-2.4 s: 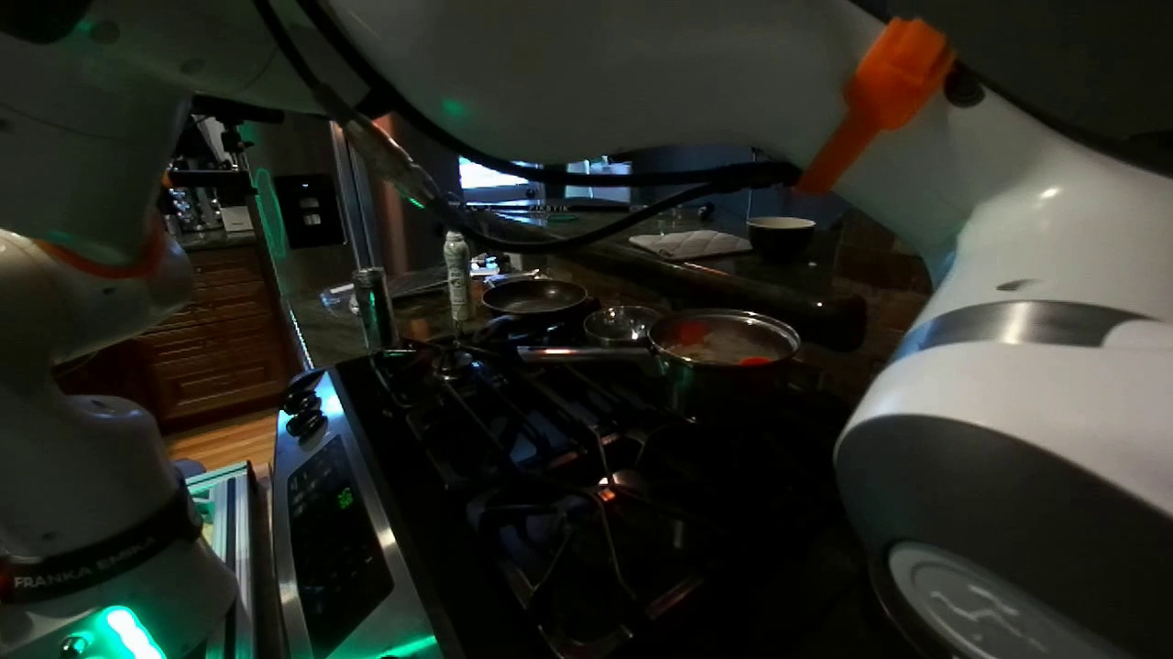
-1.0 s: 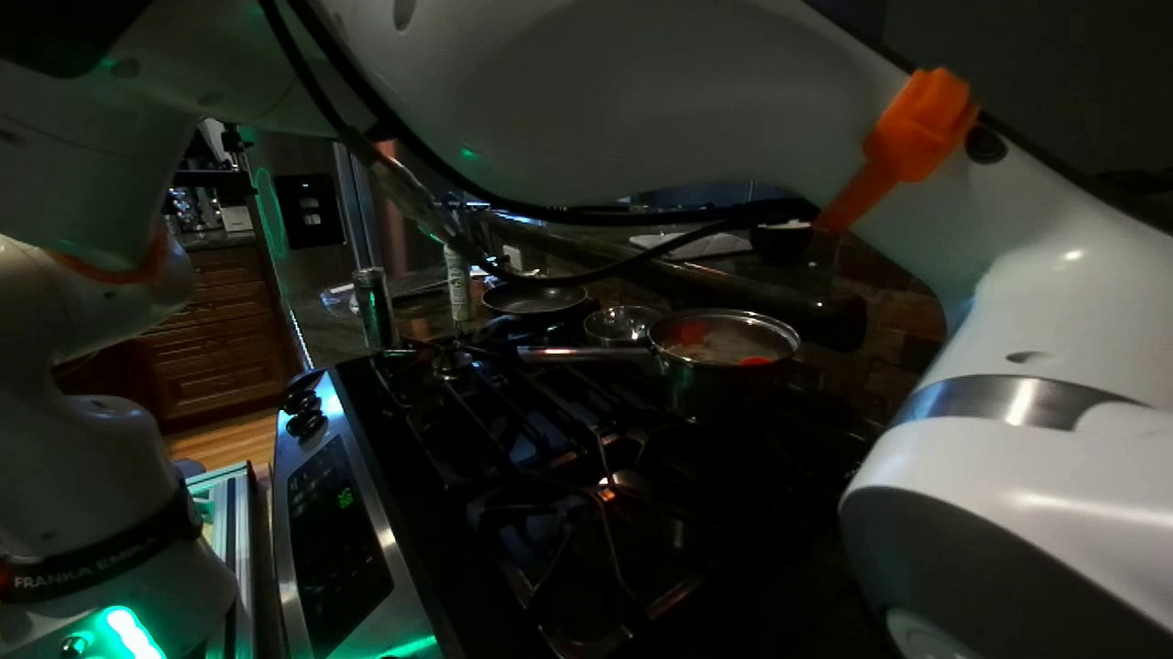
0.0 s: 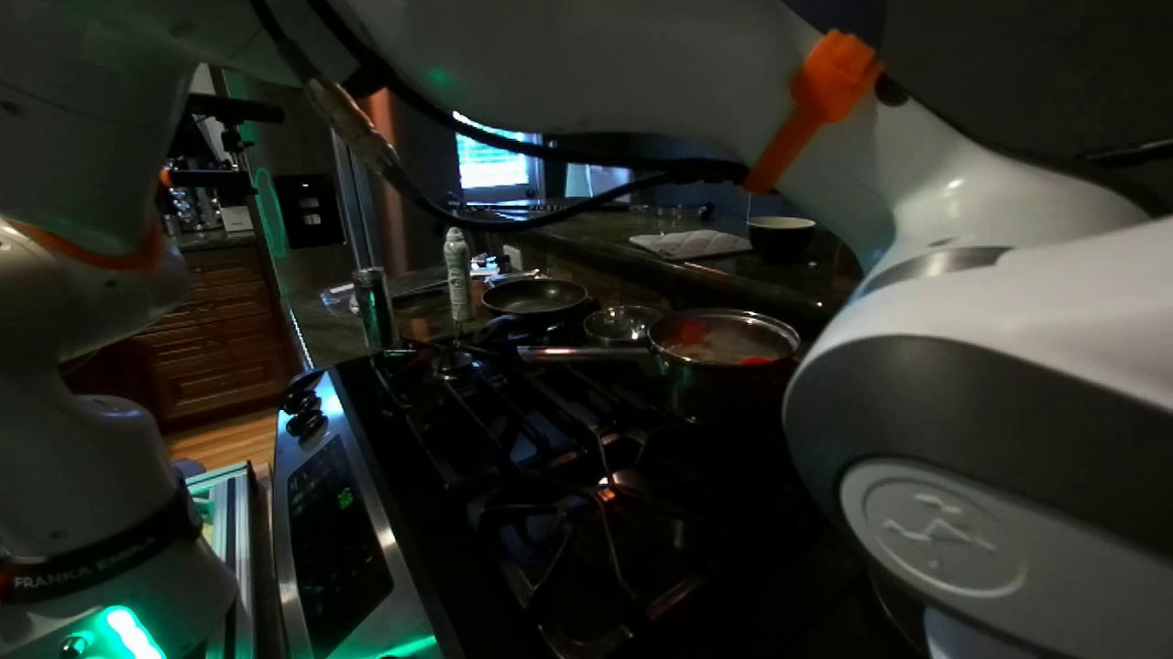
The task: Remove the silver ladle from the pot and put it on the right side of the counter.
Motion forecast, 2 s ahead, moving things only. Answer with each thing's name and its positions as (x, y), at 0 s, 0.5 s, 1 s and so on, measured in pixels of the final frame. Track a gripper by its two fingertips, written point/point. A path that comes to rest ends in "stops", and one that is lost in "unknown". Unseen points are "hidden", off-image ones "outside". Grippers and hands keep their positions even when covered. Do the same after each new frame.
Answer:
gripper: outside outside (876, 543)/outside (725, 437)/(795, 508) (684, 416)/(755, 475)

